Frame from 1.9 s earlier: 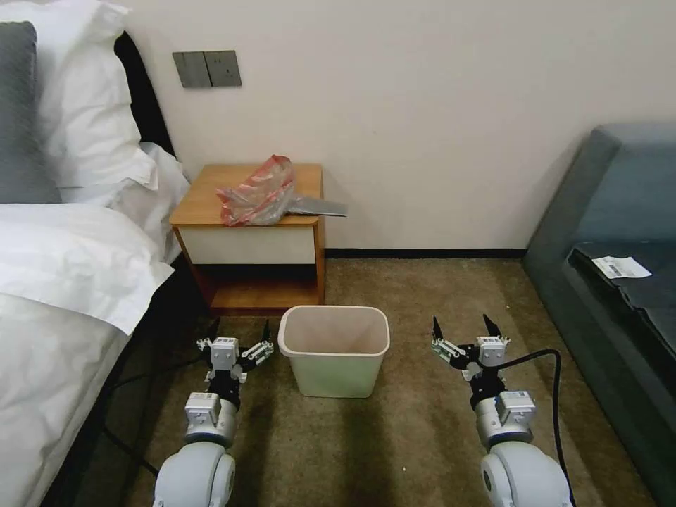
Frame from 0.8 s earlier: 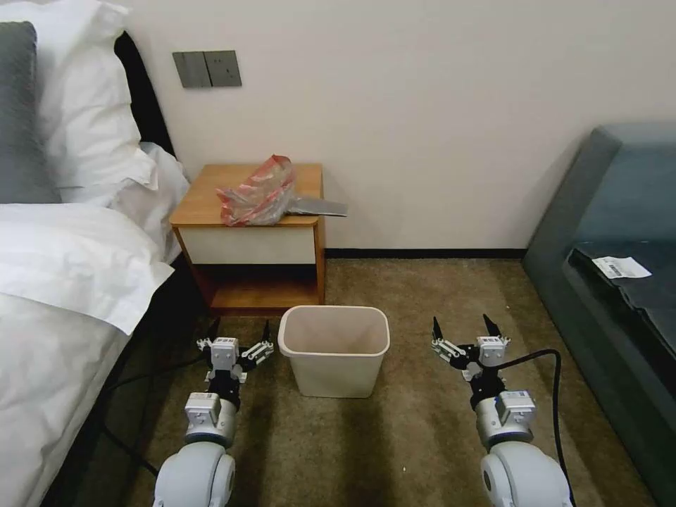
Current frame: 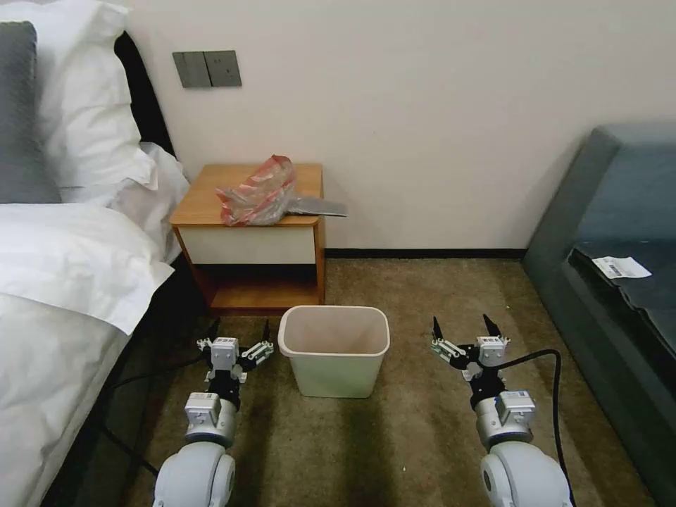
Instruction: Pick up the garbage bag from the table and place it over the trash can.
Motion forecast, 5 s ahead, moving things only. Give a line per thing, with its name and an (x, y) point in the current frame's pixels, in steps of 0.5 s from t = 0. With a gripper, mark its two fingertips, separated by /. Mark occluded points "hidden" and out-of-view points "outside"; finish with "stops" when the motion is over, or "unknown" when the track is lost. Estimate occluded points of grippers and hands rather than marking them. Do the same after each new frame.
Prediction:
robot's left gripper: (220, 319)/(268, 320) (220, 319)/(268, 320) (220, 319)/(268, 320) (220, 319)/(268, 320) (220, 319)/(268, 320) (195, 303)/(244, 302) (161, 288)/(211, 284) (200, 304)/(246, 306) (190, 292)/(237, 292) (197, 293)/(243, 293) (197, 298)/(244, 298)
robot's right gripper: (486, 318)/(437, 320) (486, 318)/(437, 320) (486, 318)/(437, 320) (486, 318)/(437, 320) (486, 318)/(437, 320) (490, 311)/(440, 313) (502, 303)/(449, 307) (469, 260)/(417, 269) (396, 234)/(353, 245) (381, 227)/(340, 239) (392, 207)/(352, 220)

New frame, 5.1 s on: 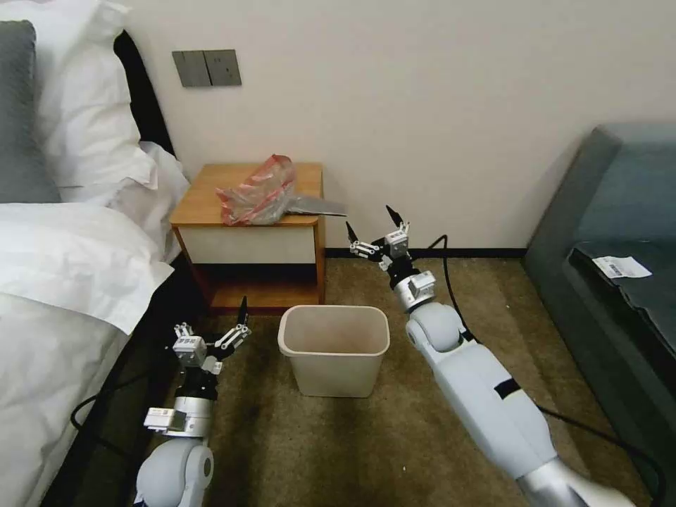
gray garbage bag with red trim: (271, 196) (271, 196) (271, 196) (272, 196) (272, 196) (272, 196) (275, 198) (263, 222) (286, 296) (288, 314) (292, 326)
robot's left gripper: (198, 297)/(244, 298) (201, 297)/(247, 298) (201, 299)/(247, 299) (202, 298)/(247, 298) (206, 298)/(252, 298) (207, 298)/(253, 299) (205, 299)/(252, 300) (182, 286)/(229, 281) stops
robot's right gripper: (387, 207)/(348, 223) (361, 202)/(331, 229) (350, 186)/(326, 216) (347, 187)/(326, 218) (342, 192)/(330, 211) (335, 206)/(334, 207) (335, 206)/(335, 206) (331, 232)/(331, 232) (335, 286)/(335, 287) (339, 307)/(339, 308) (355, 310)/(353, 313)

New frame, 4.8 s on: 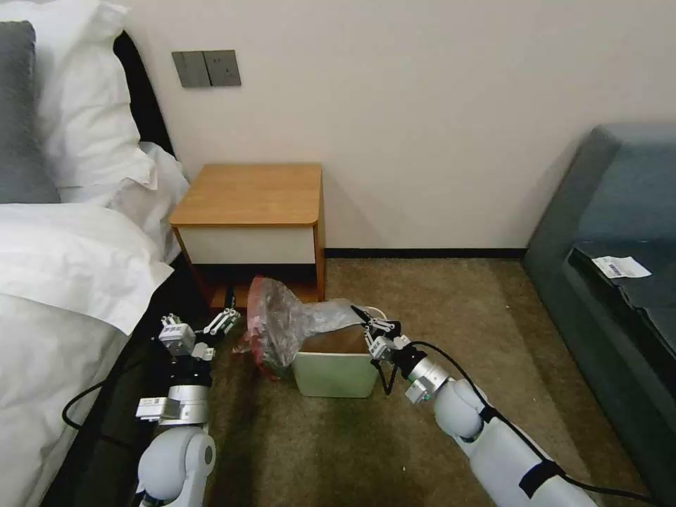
gray garbage bag with red trim: (289, 324) (295, 330) (295, 341) (285, 340) (277, 338) (274, 336) (274, 336) (277, 336) (280, 336) (282, 337) (288, 339)
robot's left gripper: (181, 287)/(229, 282) (184, 287)/(231, 282) (186, 288)/(232, 283) (187, 289)/(233, 283) (179, 289)/(224, 282) (194, 313)/(236, 302) (219, 317)/(258, 311) (244, 323)/(281, 319) (258, 326)/(293, 322) (261, 333)/(294, 328) (271, 337)/(299, 333)
robot's right gripper: (353, 308)/(353, 308) (361, 307)/(353, 323) (384, 298)/(369, 336) (388, 284)/(371, 324) (400, 285)/(383, 326) (402, 265)/(375, 303) (397, 262)/(366, 303) (393, 270)/(359, 313) (389, 277)/(355, 320) stops

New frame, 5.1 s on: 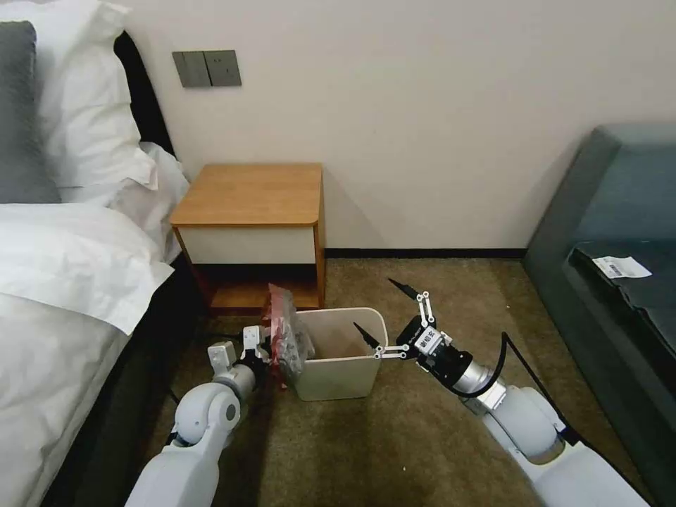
gray garbage bag with red trim: (289, 339) (290, 339) (289, 339) (286, 339) (283, 337) (269, 322) (259, 313) (254, 313) stops
beige trash can: (332, 353) (330, 354) (328, 354) (322, 350) (318, 346) (313, 328) (308, 319) (304, 323) (302, 324) stops
robot's left gripper: (271, 336)/(299, 332) (281, 339)/(295, 337) (286, 342)/(290, 342) (275, 333)/(279, 332) (269, 326)/(274, 325) (257, 309)/(262, 308) (256, 302)/(261, 302) (249, 301)/(254, 302) (250, 299)/(255, 300) (247, 299)/(252, 300) (244, 297)/(249, 298)
robot's right gripper: (393, 282)/(358, 324) (393, 280)/(358, 323) (392, 278)/(357, 322) (392, 279)/(356, 322) (388, 280)/(353, 323) (389, 270)/(348, 304) (348, 262)/(304, 278) (298, 273)/(252, 283) (295, 275)/(257, 284) (285, 275)/(269, 279) (284, 273)/(284, 273)

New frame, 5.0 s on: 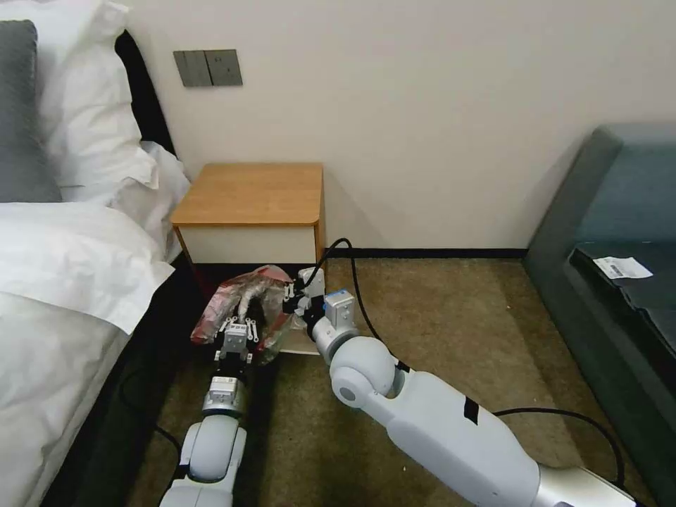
gray garbage bag with red trim: (250, 314) (255, 312) (265, 311) (276, 309) (281, 307) (281, 306) (281, 303) (282, 300) (284, 298) (287, 301) (282, 292)
beige trash can: (299, 320) (293, 319) (292, 315) (293, 314) (292, 311) (289, 306) (287, 302) (286, 298) (286, 296) (291, 301) (285, 294)
robot's left gripper: (244, 297)/(249, 298) (237, 298)/(243, 298) (232, 293)/(238, 293) (232, 292)/(237, 292) (229, 285)/(235, 284) (225, 286)/(230, 283) (219, 278)/(223, 276) (222, 279)/(226, 277) (231, 290)/(235, 289) (234, 296)/(238, 295) (227, 290)/(231, 289)
robot's right gripper: (284, 273)/(284, 273) (305, 268)/(305, 268) (329, 270)/(328, 270) (354, 269)/(354, 269) (368, 279)/(368, 279) (366, 292)/(360, 294) (373, 298)/(346, 308) (387, 278)/(347, 295) (394, 251)/(352, 269) (397, 255)/(356, 267) (398, 269)/(359, 277)

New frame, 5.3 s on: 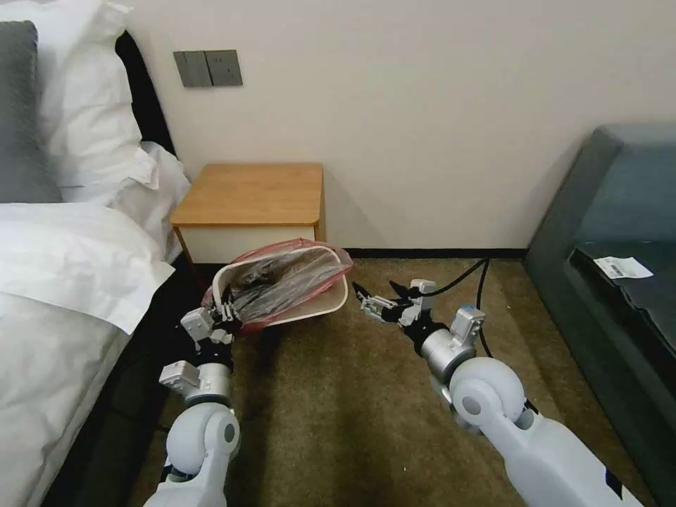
gray garbage bag with red trim: (278, 285) (281, 289) (284, 296) (288, 302) (286, 301) (285, 299) (282, 299) (278, 298) (280, 300) (281, 302) (283, 304)
beige trash can: (280, 288) (283, 292) (287, 300) (291, 307) (291, 305) (289, 304) (285, 301) (281, 298) (283, 300) (284, 302) (286, 304)
robot's left gripper: (222, 285)/(226, 284) (228, 291)/(231, 290) (234, 301)/(238, 300) (235, 305)/(239, 303) (234, 304)/(238, 303) (231, 301)/(235, 300) (225, 303)/(229, 301) (221, 298)/(225, 296) (221, 297)/(224, 296) (222, 300)/(226, 298) (227, 300)/(231, 299)
robot's right gripper: (392, 285)/(356, 285) (386, 284)/(350, 281) (362, 301)/(327, 296) (349, 302)/(315, 296) (335, 296)/(318, 294) (330, 292)/(330, 292) (340, 299)/(340, 299) (349, 308)/(348, 308) (360, 307)/(359, 307) (368, 283)/(353, 288) (364, 275)/(339, 287)

